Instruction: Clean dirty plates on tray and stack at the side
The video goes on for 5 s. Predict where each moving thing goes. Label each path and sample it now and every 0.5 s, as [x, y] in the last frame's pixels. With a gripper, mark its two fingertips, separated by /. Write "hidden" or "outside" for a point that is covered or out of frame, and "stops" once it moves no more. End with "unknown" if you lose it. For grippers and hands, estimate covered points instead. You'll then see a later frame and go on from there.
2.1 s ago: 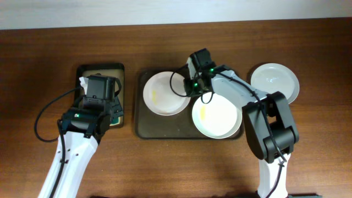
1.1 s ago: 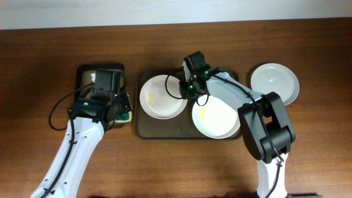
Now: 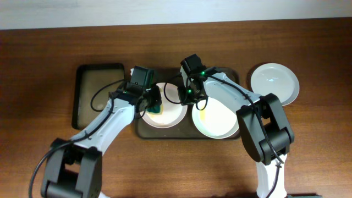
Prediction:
pale pink plate: [164, 106] [164, 106] [163, 106] [161, 106] [161, 106] [161, 107] [162, 109] hidden [164, 79] [169, 85] [182, 84]
green and yellow sponge: [155, 102] [157, 105] [154, 103] [146, 96] [153, 102] [143, 102] [117, 100] [103, 107] stops
robot's left gripper: [153, 96]/[153, 96] [158, 102]/[158, 102] [144, 103]/[144, 103] [144, 89]/[144, 89] [152, 98]/[152, 98] [131, 97]/[131, 97] [104, 95]/[104, 95] [94, 102]/[94, 102] stops
robot's right gripper: [185, 101]/[185, 100] [184, 100]/[185, 100] [184, 100]/[184, 100] [183, 101]/[183, 101] [183, 101]/[183, 101] [182, 101]/[182, 101] [184, 98]/[184, 98] [177, 79]/[177, 79] [168, 73]/[168, 73] [189, 74]/[189, 73] [211, 72]/[211, 72]

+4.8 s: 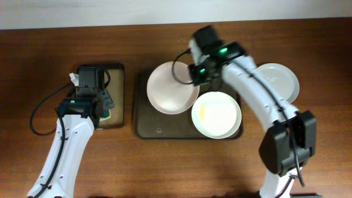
pale pink plate: [173, 88] [194, 80] [219, 60] [233, 61] [254, 74] [277, 84] stops
cream white plate: [217, 115] [217, 115] [217, 115] [217, 115] [217, 115] [217, 115] [217, 115] [217, 115] [215, 115] [205, 115] [189, 115]
green and yellow sponge: [103, 107] [103, 107] [104, 107] [105, 107] [105, 107] [105, 107] [105, 107] [106, 107] [106, 107] [112, 107] [121, 106]
robot's left gripper: [95, 102]/[95, 102] [95, 102]/[95, 102] [96, 103]/[96, 103] [96, 103]/[96, 103] [96, 103]/[96, 103] [96, 103]/[96, 103] [97, 102]/[97, 102] [98, 102]/[98, 102] [98, 102]/[98, 102] [99, 102]/[99, 102] [107, 100]/[107, 100]
robot's right gripper: [196, 78]/[196, 78] [219, 74]/[219, 74] [237, 51]/[237, 51] [239, 49]/[239, 49] [300, 83]/[300, 83] [292, 83]/[311, 93] [250, 88]/[267, 92] [219, 99]/[234, 95] [221, 107]/[236, 103] [224, 118]/[235, 117] [217, 114]/[218, 114]

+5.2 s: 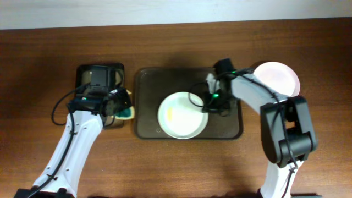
cream white plate: [183, 115] [174, 113] [166, 112] [164, 111] [163, 111] [164, 111] [164, 111] [167, 110] [174, 108] [182, 95] [190, 76]
green and yellow sponge: [125, 106] [146, 107] [162, 109] [159, 108] [153, 103] [155, 102] [152, 103] [137, 99] [116, 102] [108, 103] [108, 103]
robot's left gripper: [121, 100]/[121, 100] [141, 101]/[141, 101] [164, 105]/[164, 105] [149, 104]/[149, 104] [130, 95]/[130, 95] [156, 100]/[156, 100] [145, 103]/[145, 103] [113, 84]/[113, 84] [101, 99]/[103, 98] [96, 104]/[117, 91] [96, 104]/[117, 91]
robot's right gripper: [202, 111]/[204, 111] [189, 110]/[190, 110] [189, 110]/[190, 110] [189, 110]/[189, 110] [187, 111]/[187, 111] [188, 110]/[188, 110] [187, 110]/[187, 110] [188, 111]/[189, 111] [193, 99]/[193, 99] [210, 85]/[210, 85] [201, 65]/[201, 65]

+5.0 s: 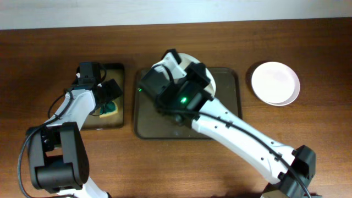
cream white plate: [190, 76] [190, 70] [212, 69] [260, 74] [275, 77] [275, 79] stops
robot's right gripper: [202, 65]/[202, 65] [196, 59]/[196, 59] [228, 66]/[229, 66] [290, 78]/[290, 78] [306, 91]/[307, 91] [283, 84]/[302, 95] [284, 99]/[308, 115] [282, 115]/[308, 132] [280, 114]/[304, 131] [253, 97]/[281, 102] [249, 120]/[277, 118]

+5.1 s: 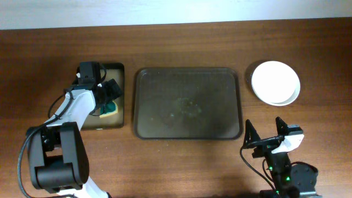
robot's left gripper: [96, 104]/[117, 91] [96, 104]/[117, 91] [96, 104]/[117, 91] [96, 104]/[117, 91] [95, 103]/[116, 90] [78, 89]/[105, 79] [78, 114]/[108, 110] [86, 119]/[117, 118] [89, 125]/[119, 125] [82, 128]/[112, 124] [81, 128]/[112, 124]

